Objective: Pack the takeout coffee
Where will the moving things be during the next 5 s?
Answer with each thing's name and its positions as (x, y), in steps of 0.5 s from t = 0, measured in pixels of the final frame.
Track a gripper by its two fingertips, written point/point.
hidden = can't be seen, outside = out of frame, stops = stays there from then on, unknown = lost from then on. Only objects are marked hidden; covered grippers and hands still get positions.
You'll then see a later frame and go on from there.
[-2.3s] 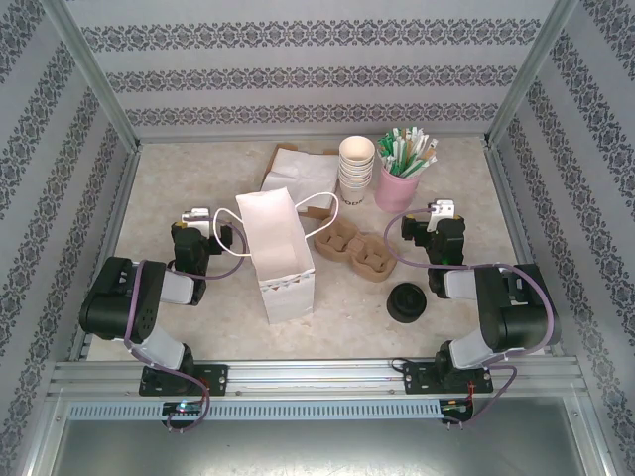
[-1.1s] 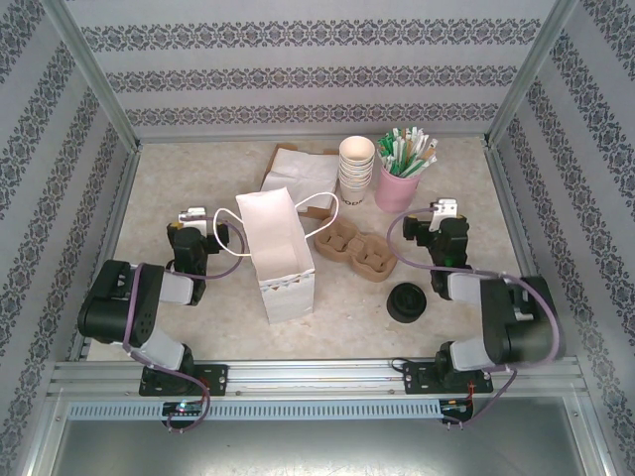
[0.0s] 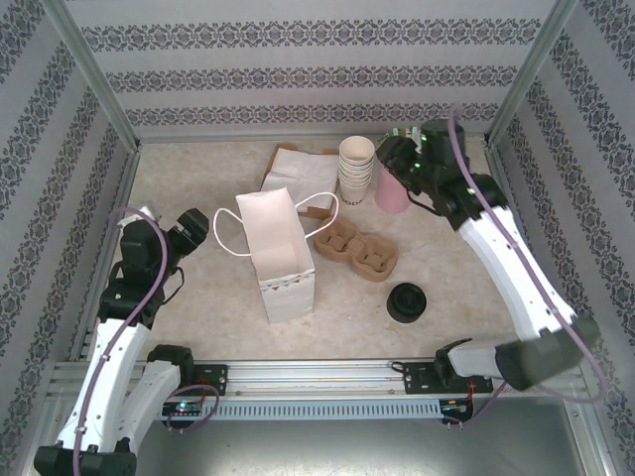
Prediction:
paper coffee cup: (356, 158) (356, 158) (356, 158) (353, 157) (353, 155) (360, 134) (392, 128) (393, 194) (375, 244) (354, 284) (348, 295)
robot's left gripper: (176, 233)/(199, 215) (185, 251)/(204, 234) (184, 256)/(204, 238) (184, 256)/(204, 238) (185, 256)/(204, 238) (183, 255)/(202, 238) (186, 257)/(205, 240) (197, 269)/(219, 249) (204, 280)/(227, 258) (204, 281)/(228, 259) (210, 279)/(229, 263)
robot's right gripper: (385, 149)/(396, 162) (362, 155)/(369, 163) (364, 157)/(370, 166) (365, 155)/(368, 160) (368, 155)/(369, 156) (375, 139)/(375, 139) (414, 127)/(414, 128) (416, 206)/(417, 207) (386, 264)/(387, 265) (370, 289)/(371, 289) (367, 293)/(368, 294)

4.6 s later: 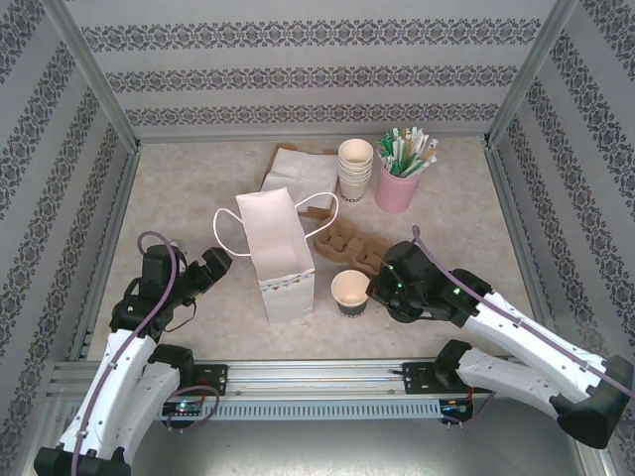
robot's left gripper: (203, 281)/(227, 259) (211, 279)/(229, 264) (213, 284)/(231, 269) (214, 288)/(231, 274) stops
robot's right gripper: (370, 290)/(370, 291) (367, 293)/(368, 293) (365, 288)/(379, 296) (394, 275)/(424, 290) (399, 290)/(433, 304) (395, 291)/(426, 302) stops

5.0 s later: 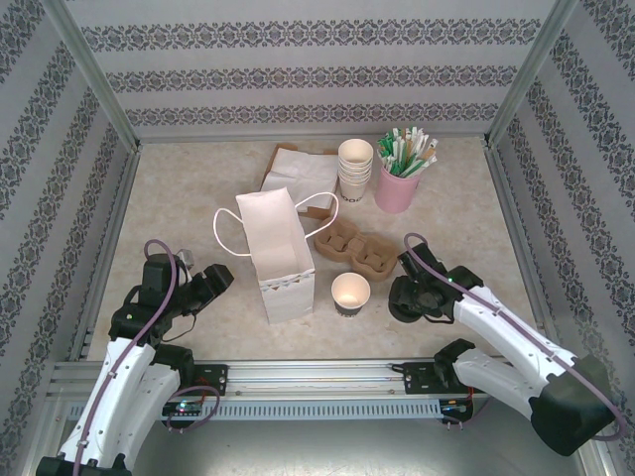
black cup lid: (408, 299) (412, 292) (381, 283) (363, 285) (355, 290) (352, 291) (349, 291) (348, 291) stops
robot's right gripper: (399, 295)/(423, 302) (402, 286)/(426, 294) (372, 274)/(395, 273) (351, 286)/(374, 282) (346, 290)/(369, 284) (343, 292)/(366, 286) (340, 292)/(363, 285) (339, 291)/(362, 285) (337, 292)/(360, 287) stops

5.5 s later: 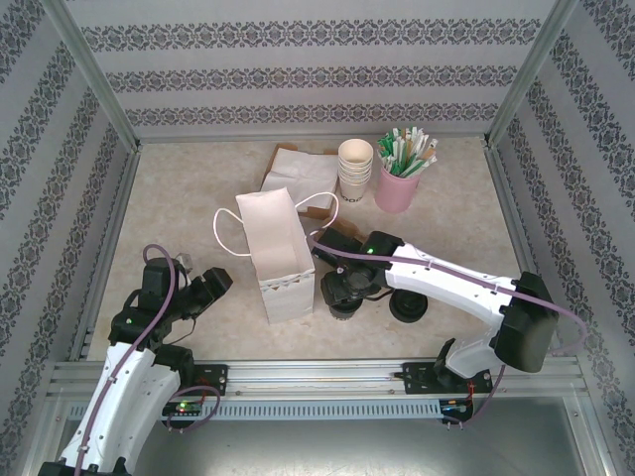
paper coffee cup: (344, 297) (353, 297) (360, 298) stops
black cup lid: (343, 294) (352, 293) (360, 294) stops
robot's right gripper: (336, 296)/(358, 290) (339, 291)/(363, 288) (352, 292)/(376, 292) (352, 293)/(385, 294) (351, 284)/(386, 280) (365, 297)/(382, 264) (374, 313)/(376, 278) (369, 314)/(369, 279) (366, 310)/(365, 278) stops

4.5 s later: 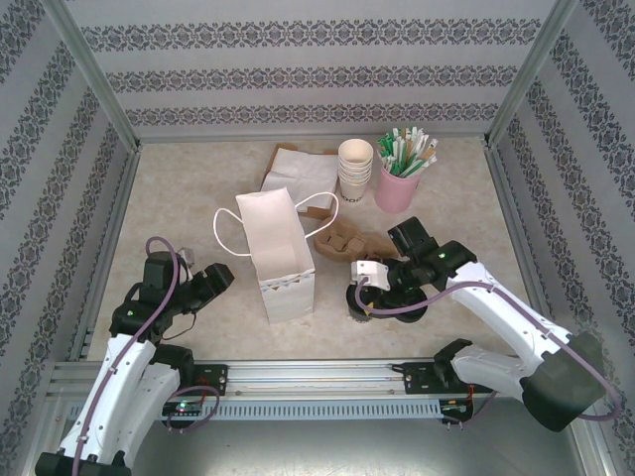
robot's right gripper: (366, 309)/(364, 281) (365, 307)/(363, 283) (366, 308)/(364, 282) (367, 313)/(367, 282) (367, 313)/(368, 278) (359, 252)/(374, 230) (355, 244)/(368, 232) (349, 250)/(358, 240) stops

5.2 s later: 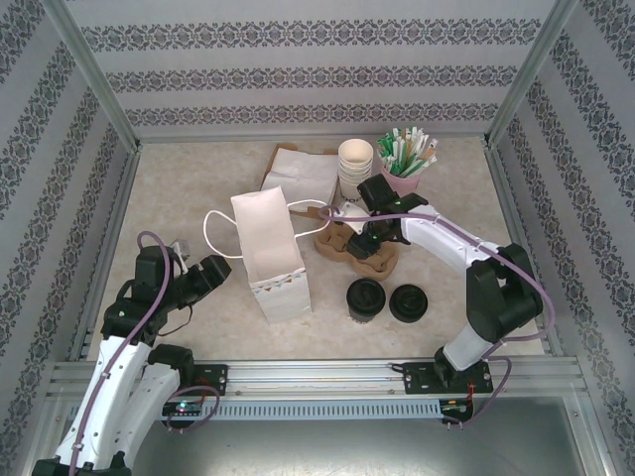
robot's right gripper: (353, 249)/(361, 238) (350, 255)/(359, 240) (352, 254)/(360, 241) (354, 250)/(361, 239) (354, 251)/(360, 239) (354, 248)/(358, 241) (355, 242)/(359, 236) (355, 246)/(360, 237) (354, 249)/(360, 240) (353, 249)/(358, 240) (359, 232)/(365, 223)

